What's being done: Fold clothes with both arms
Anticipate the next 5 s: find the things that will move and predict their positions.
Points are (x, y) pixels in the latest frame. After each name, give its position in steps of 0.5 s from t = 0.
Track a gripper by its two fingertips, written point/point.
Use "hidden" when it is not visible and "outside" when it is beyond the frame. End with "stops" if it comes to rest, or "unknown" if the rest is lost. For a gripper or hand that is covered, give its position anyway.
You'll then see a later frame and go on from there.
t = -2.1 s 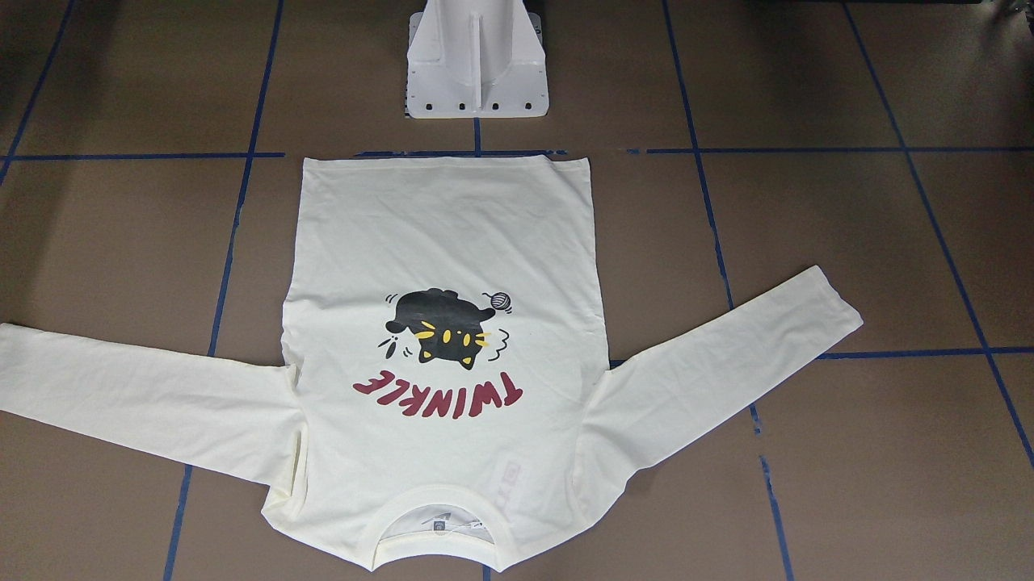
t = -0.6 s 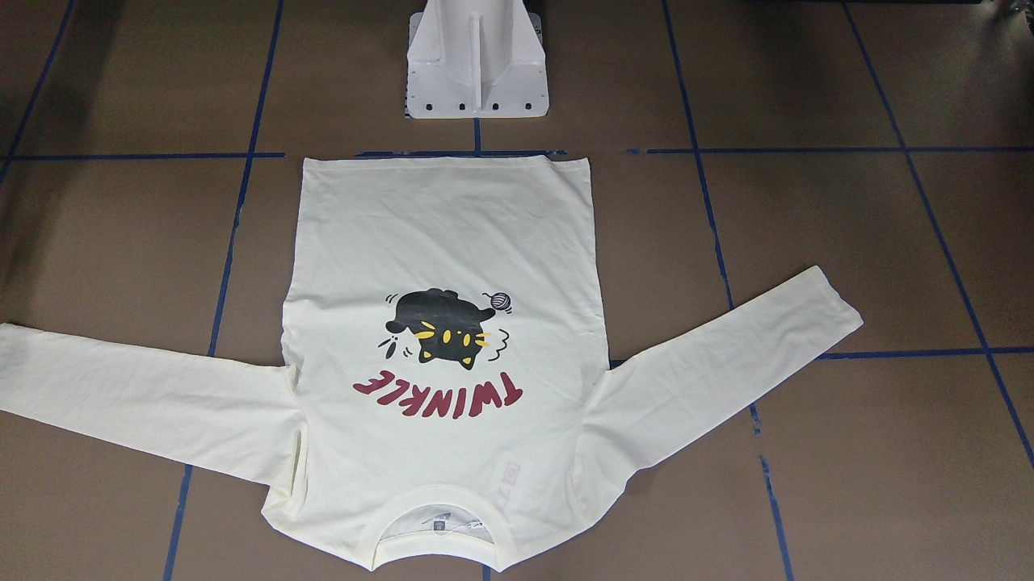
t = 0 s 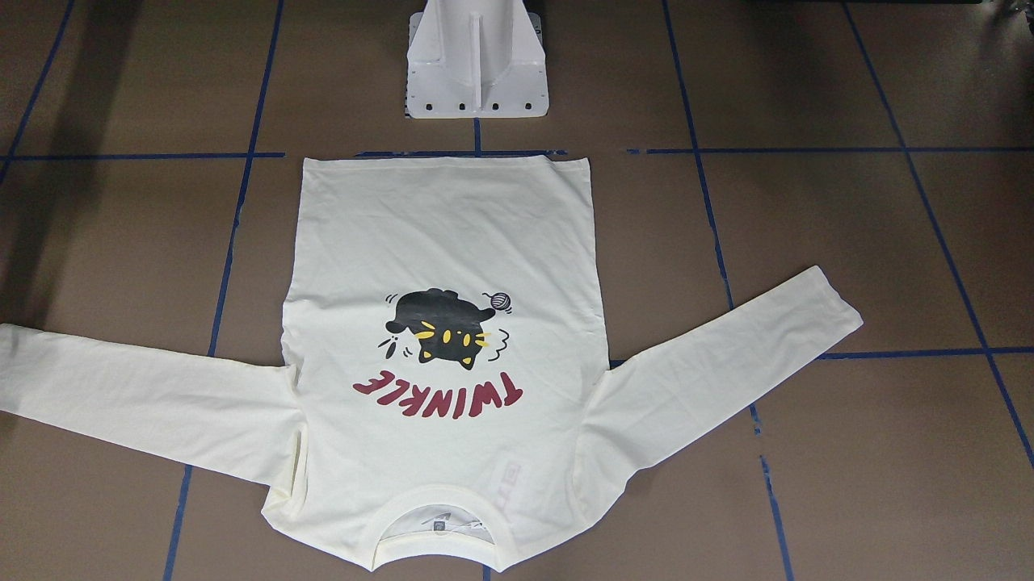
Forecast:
white long-sleeved shirt: (436, 365) (436, 365) (436, 365) (436, 365) (436, 365) (442, 364) (460, 363) (478, 362) stops
robot's right gripper: outside (12, 356)/outside (26, 353)/outside (21, 358)/outside (1, 365)/outside (24, 367)/(22, 368) (168, 369)/(166, 370) (397, 294)/(394, 295) (498, 237)/(496, 238) (532, 248)/(530, 250) (605, 247)/(582, 260)

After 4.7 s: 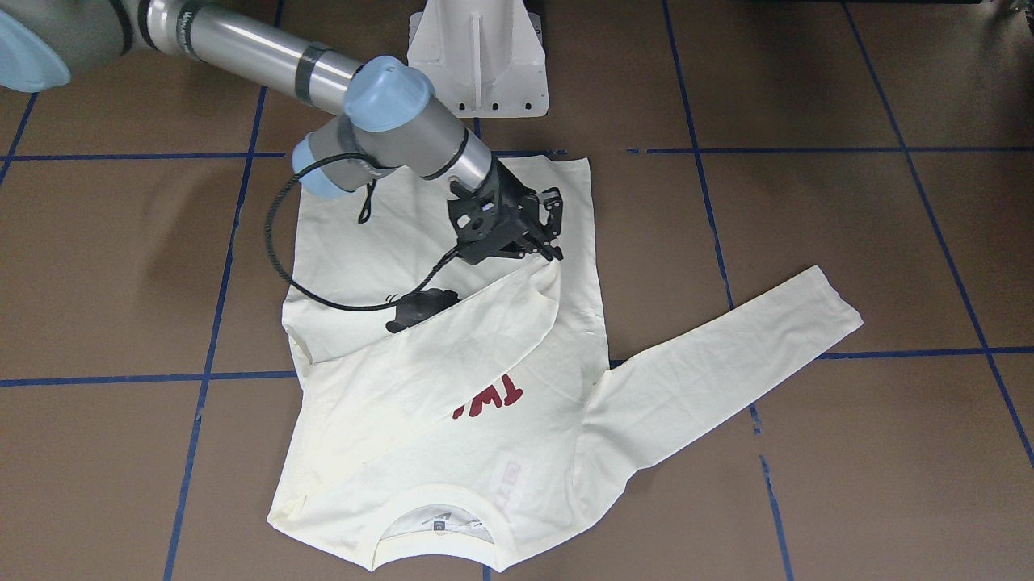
robot's left gripper: outside outside outside/(1021, 274) (947, 294)/(895, 302) (875, 285)/(832, 299) (861, 292)/(820, 307) (854, 297)/(818, 310) (849, 300)/(821, 310) (845, 301)/(821, 309) (830, 304)/(826, 305) (809, 305)/(808, 305)
robot's right gripper: (564, 257)/(560, 260) (620, 242)/(582, 262) (571, 279)/(510, 294) (365, 337)/(298, 347) (207, 354)/(136, 366) (178, 352)/(107, 364) (177, 352)/(106, 363) (177, 352)/(107, 363) (177, 351)/(107, 363) (177, 350)/(106, 362) (154, 337)/(83, 347)

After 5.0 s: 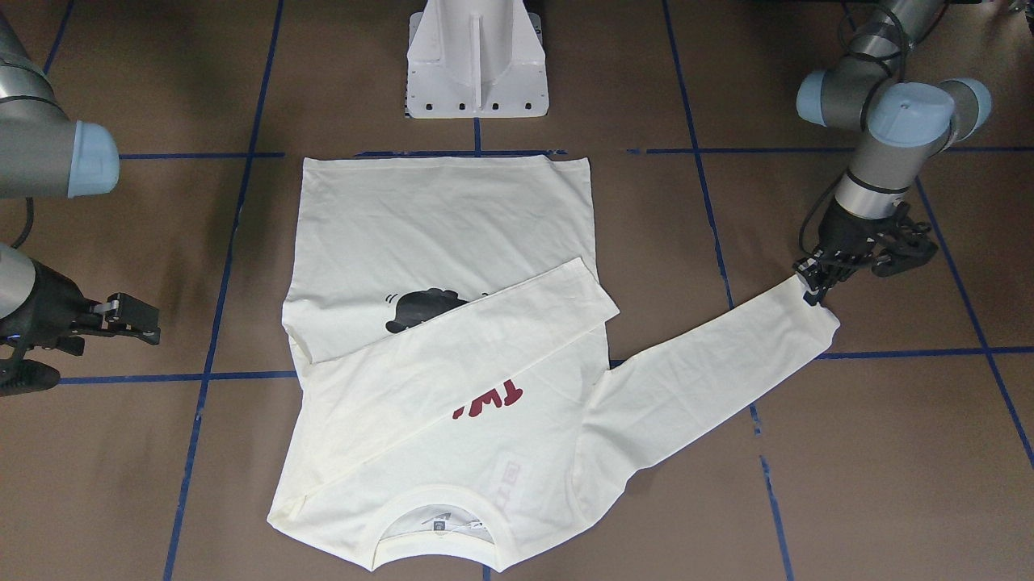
white long-sleeved shirt: (481, 361) (473, 363) (462, 362) (451, 361) (444, 360) stops
robot's left gripper: (811, 304)/(810, 305) (738, 324)/(737, 324) (608, 282)/(606, 282) (434, 251)/(432, 250) (361, 294)/(360, 294) (312, 284)/(310, 284) (309, 266)/(273, 265) (362, 268)/(299, 266) (481, 258)/(419, 254) (608, 217)/(548, 211) (632, 203)/(572, 196)
robot's right gripper: (156, 338)/(86, 349) (73, 291)/(3, 297) (29, 268)/outside (25, 267)/outside (25, 268)/outside (25, 269)/outside (30, 269)/outside (63, 268)/(0, 269) (168, 260)/(110, 259) (296, 210)/(244, 208) (343, 173)/(295, 170)

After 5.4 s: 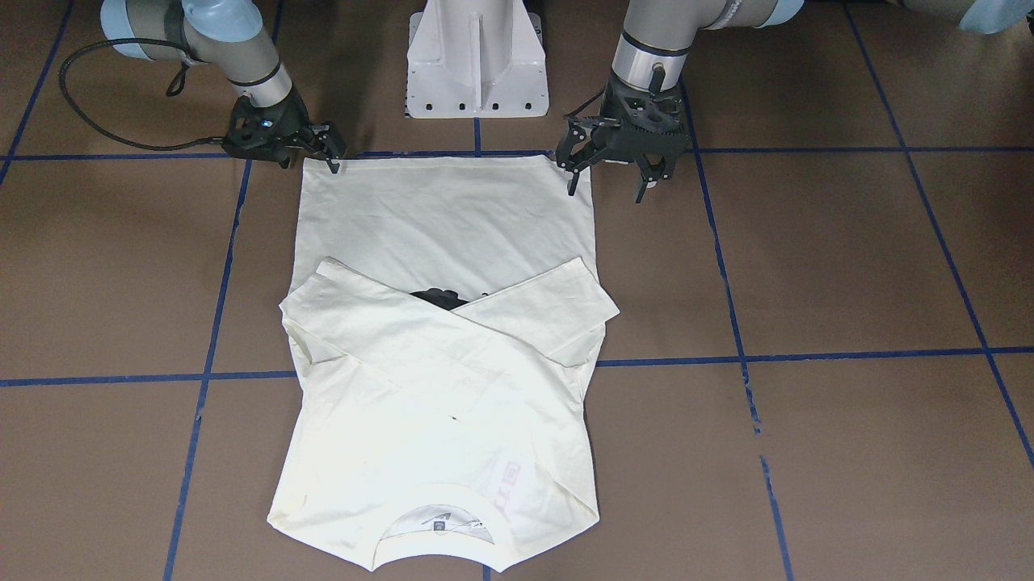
white long-sleeved shirt: (443, 358) (443, 358) (442, 357) (441, 357) (441, 357) (441, 357) (441, 357) (442, 354) (443, 351) (448, 331) (458, 288)
robot's left gripper: (632, 202)/(572, 195) (633, 202)/(572, 195) (633, 203)/(573, 196) (632, 197)/(574, 194) (599, 155)/(554, 161) (599, 162)/(563, 170) (595, 163)/(565, 171) (590, 162)/(564, 169) (577, 163)/(572, 164) (572, 153)/(569, 153) (568, 111)/(565, 111)
robot's right gripper: (337, 171)/(290, 167) (329, 175)/(294, 171) (315, 172)/(313, 172) (321, 163)/(319, 163) (320, 159)/(319, 159) (323, 157)/(322, 156) (324, 155)/(323, 155) (321, 155)/(320, 155) (319, 156)/(318, 156) (313, 155)/(312, 155) (305, 117)/(304, 117)

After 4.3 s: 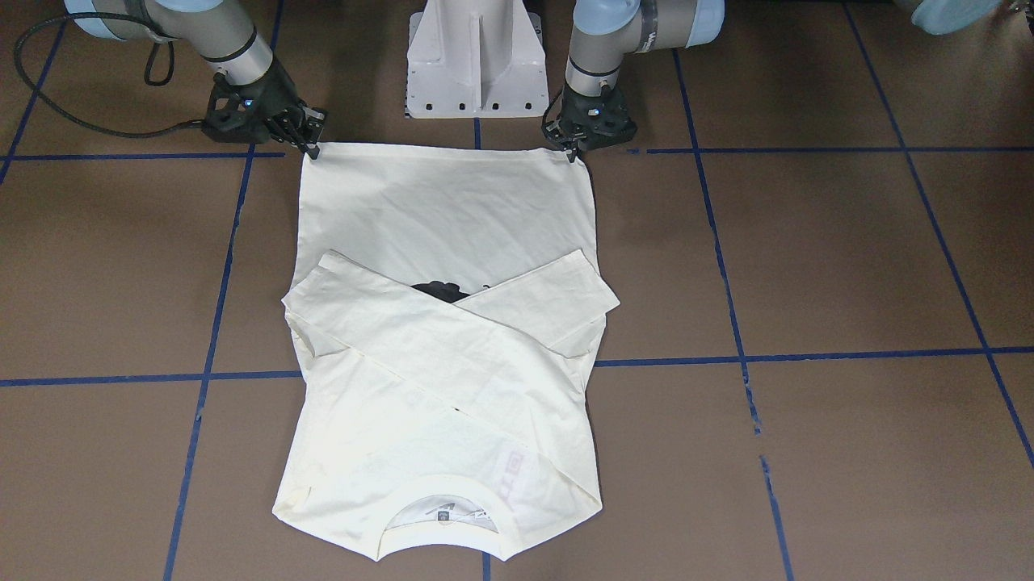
white long-sleeved shirt: (444, 349) (454, 306) (464, 263) (470, 254) (472, 278) (475, 302) (471, 321) stops
robot's left gripper: (574, 159)/(571, 160) (569, 140)/(567, 141) (566, 64)/(563, 64) (566, 59)/(563, 59) (586, 94)/(583, 94) (606, 161)/(602, 162) (636, 285)/(632, 285) (647, 333)/(644, 333) (639, 345)/(636, 346) (642, 352)/(637, 353) (681, 341)/(630, 355)
robot's right gripper: (316, 156)/(315, 156) (307, 139)/(305, 139) (310, 90)/(309, 90) (319, 88)/(318, 88) (296, 152)/(294, 152) (280, 249)/(279, 249) (295, 354)/(294, 354) (306, 393)/(305, 392) (317, 402)/(315, 401) (326, 400)/(316, 397) (338, 388)/(296, 376)

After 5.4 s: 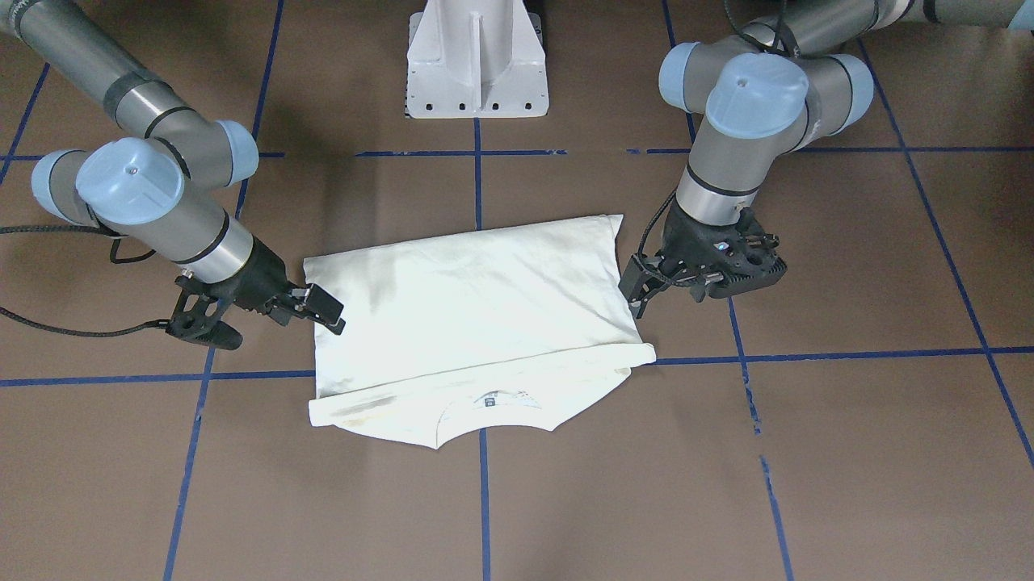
white long-sleeved shirt: (469, 324) (469, 324) (469, 324) (469, 324) (467, 323) (464, 322) (444, 296) (417, 261) (404, 245) stops
robot's left gripper: (692, 303)/(635, 317) (691, 288)/(634, 302) (691, 287)/(634, 301) (688, 286)/(631, 300) (685, 285)/(629, 298) (686, 286)/(629, 299) (683, 284)/(626, 298) (671, 275)/(614, 287) (612, 235)/(561, 249) (569, 204)/(531, 218) (568, 214)/(536, 228)
robot's right gripper: (342, 331)/(292, 324) (346, 292)/(298, 286) (349, 275)/(304, 269) (341, 271)/(300, 265) (334, 271)/(306, 267) (322, 264)/(320, 264) (303, 182)/(301, 182) (332, 101)/(324, 101) (347, 113)/(309, 113) (340, 137)/(294, 138) (346, 144)/(299, 145)

